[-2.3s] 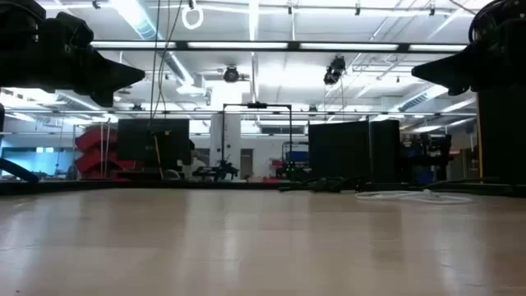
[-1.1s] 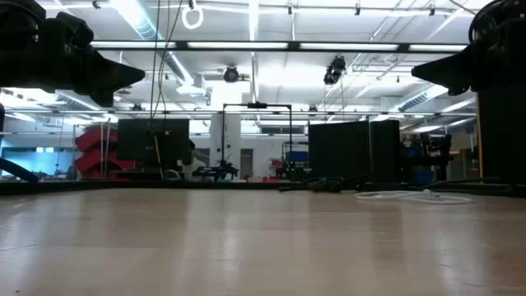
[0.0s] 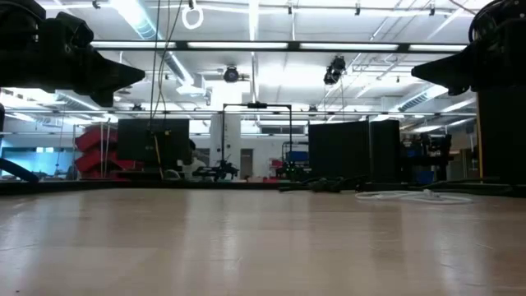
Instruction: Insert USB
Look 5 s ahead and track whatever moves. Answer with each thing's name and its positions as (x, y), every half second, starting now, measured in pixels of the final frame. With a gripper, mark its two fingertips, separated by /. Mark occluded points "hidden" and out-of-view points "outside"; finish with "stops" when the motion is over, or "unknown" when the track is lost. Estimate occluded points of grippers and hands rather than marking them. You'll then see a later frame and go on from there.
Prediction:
robot's right gripper: (414, 70)/(413, 71) (414, 70)/(413, 71) (414, 47)/(413, 48) outside (385, 29)/(384, 29) (394, 147)/(392, 147) (420, 175)/(416, 174) (435, 186)/(422, 182) (419, 192)/(415, 190) (391, 167)/(391, 167) (414, 192)/(411, 192)

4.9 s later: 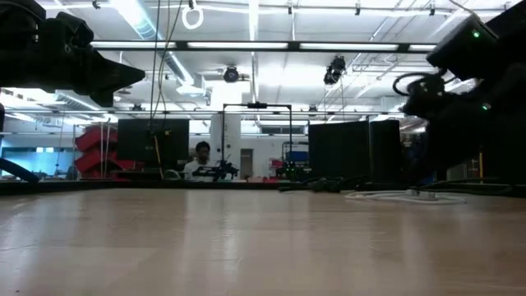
white USB cable: (407, 197) (407, 197) (406, 198) (406, 198) (396, 198) (399, 197) (360, 200) (322, 203) stops
robot's right gripper: (404, 182)/(402, 182) (418, 195)/(414, 195) (401, 167)/(396, 169) (416, 194)/(410, 193) (402, 206)/(399, 204) (396, 189)/(396, 189) (346, 100)/(346, 100) (308, 196)/(308, 196) (331, 152)/(322, 153) outside outside

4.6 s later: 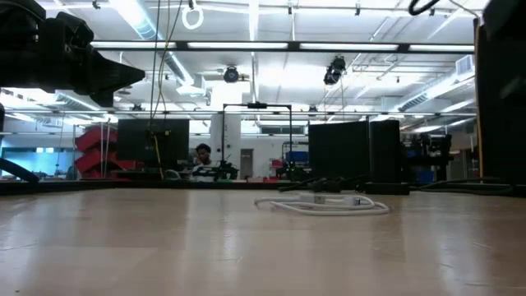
white USB wall charger: hidden hidden hidden hidden (307, 49) (308, 57) (295, 72) (286, 70) (288, 85) (288, 91) (264, 110)
robot's left gripper: (143, 76)/(143, 76) (143, 76)/(143, 76) (143, 76)/(143, 76) (143, 76)/(143, 76) (143, 67)/(143, 67) (157, 63)/(156, 59) (209, 78)/(203, 58) (261, 87)/(265, 71) (288, 96)/(295, 82) (295, 95)/(298, 90) (279, 113)/(282, 111)
robot's right gripper: outside outside outside (390, 103)/(378, 110) (304, 61)/(301, 70) (305, 53)/(302, 62) (291, 83)/(289, 87) (282, 77)/(279, 80) (285, 91)/(281, 94) (286, 99)/(282, 101) (290, 117)/(284, 121)

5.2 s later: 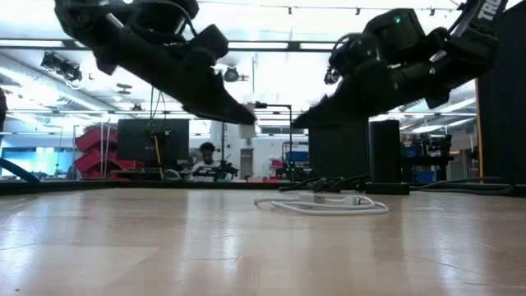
white USB wall charger: (247, 122) (248, 121) (252, 113) (251, 115) (249, 117) (247, 119) (238, 129) (232, 134) (244, 140) (253, 139) (256, 133)
robot's left gripper: (252, 124)/(254, 122) (252, 122)/(254, 121) (256, 114)/(258, 112) (255, 117)/(256, 115) (254, 117)/(257, 115) (251, 120)/(254, 119) (239, 130)/(243, 132) (236, 127)/(240, 131) (258, 127)/(263, 135) (257, 125)/(262, 135) (267, 127)/(272, 137)
robot's right gripper: (299, 120)/(293, 126) (334, 163)/(323, 165) (314, 190)/(305, 190) (311, 195)/(304, 195) (312, 198)/(309, 198) (297, 189)/(296, 189) (300, 196)/(300, 196) (248, 128)/(254, 133) (240, 113)/(252, 119) (250, 125)/(259, 129) (256, 130)/(257, 131)

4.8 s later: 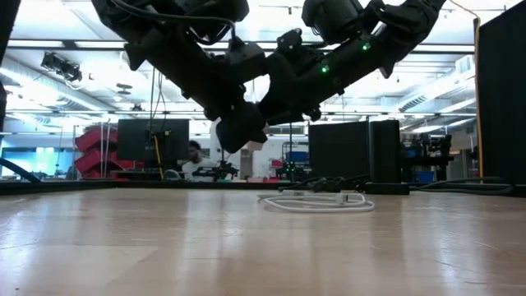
white USB wall charger: (256, 136) (256, 128) (259, 114) (270, 92) (274, 92) (274, 93) (275, 92) (275, 95) (272, 101) (267, 103) (268, 98)
robot's left gripper: (263, 122)/(269, 132) (265, 130)/(270, 140) (256, 107)/(262, 114) (266, 90)/(277, 88) (272, 92)/(284, 89) (273, 91)/(284, 89) (274, 91)/(285, 88) (275, 92)/(286, 89) (272, 90)/(285, 91) (243, 74)/(252, 71) (267, 96)/(271, 87)
robot's right gripper: (253, 128)/(259, 130) (256, 133)/(256, 133) (287, 124)/(289, 123) (282, 122)/(285, 121) (262, 107)/(275, 107) (271, 116)/(272, 116) (265, 116)/(274, 115) (264, 107)/(273, 107) (264, 111)/(268, 111) (254, 116)/(254, 117) (255, 112)/(254, 114)

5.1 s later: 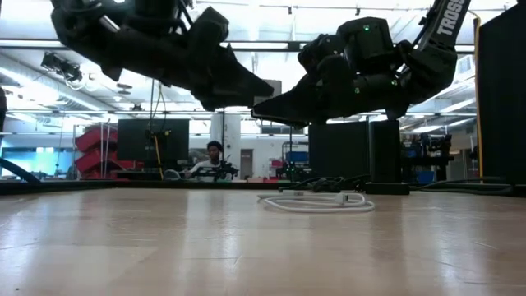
white USB cable: (316, 202) (316, 202) (316, 202) (316, 202) (316, 202) (315, 202) (311, 202) (309, 202) (309, 201) (309, 201) (291, 185)
white USB wall charger: (268, 98) (268, 98) (261, 106) (236, 128) (225, 137) stops
robot's left gripper: (268, 100)/(273, 92) (274, 103)/(279, 97) (278, 106)/(280, 104) (233, 141)/(234, 141) (236, 138)/(237, 137) (236, 137)/(237, 137) (237, 136)/(238, 136) stops
robot's right gripper: (255, 111)/(254, 113) (255, 106)/(254, 108) (255, 108)/(254, 110) (277, 139)/(274, 144) (294, 171)/(289, 174) (290, 198)/(287, 198) (288, 194)/(286, 195) (284, 191)/(283, 193) (290, 196)/(289, 197) (293, 197)/(293, 197) (272, 136)/(272, 136)

